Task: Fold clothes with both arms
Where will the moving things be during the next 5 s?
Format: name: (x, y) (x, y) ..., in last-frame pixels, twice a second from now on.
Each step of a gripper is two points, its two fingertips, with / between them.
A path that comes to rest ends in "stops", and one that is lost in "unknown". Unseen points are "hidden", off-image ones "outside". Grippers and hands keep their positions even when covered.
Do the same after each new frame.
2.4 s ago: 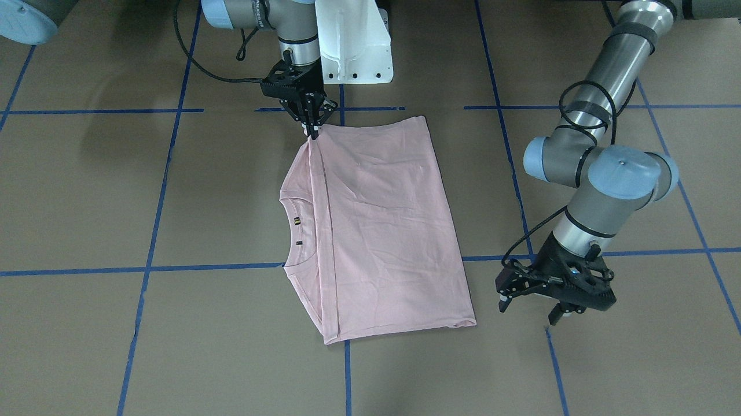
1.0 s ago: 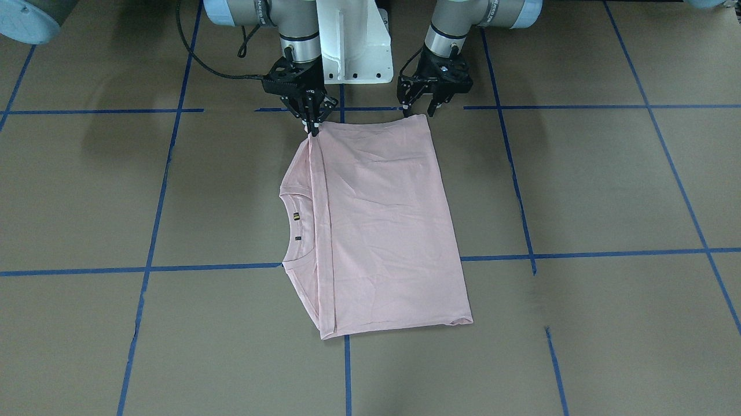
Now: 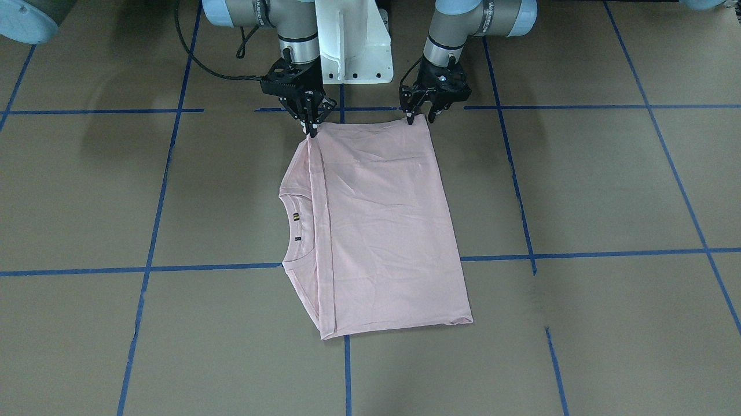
pink t-shirt: (372, 230) (372, 230) (371, 230) (370, 228) (353, 171) (347, 160) (349, 174) (351, 189) stops
robot's left gripper: (428, 123)/(409, 124) (421, 124)/(411, 124) (417, 124)/(414, 124) (412, 117)/(412, 117) (407, 68)/(407, 68) (401, 42)/(400, 42) (412, 94)/(411, 94) (420, 150)/(419, 150) (466, 244)/(444, 243) (501, 262)/(453, 255) (533, 236)/(482, 222)
robot's right gripper: (314, 137)/(312, 137) (314, 137)/(312, 136) (313, 136)/(312, 136) (312, 135)/(310, 135) (299, 86)/(298, 85) (286, 67)/(285, 66) (294, 107)/(292, 106) (294, 155)/(292, 154) (315, 253)/(293, 249) (309, 283)/(261, 278) (243, 268)/(189, 270)

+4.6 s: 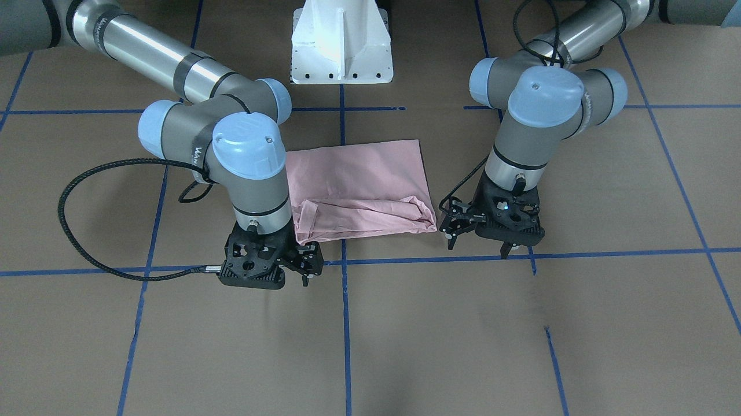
robot's left gripper: (500, 257)/(452, 248) (562, 232)/(509, 215) outside/(692, 198) outside outside outside outside outside stops
robot's right gripper: (304, 282)/(256, 278) (201, 260)/(145, 265) outside outside outside stops

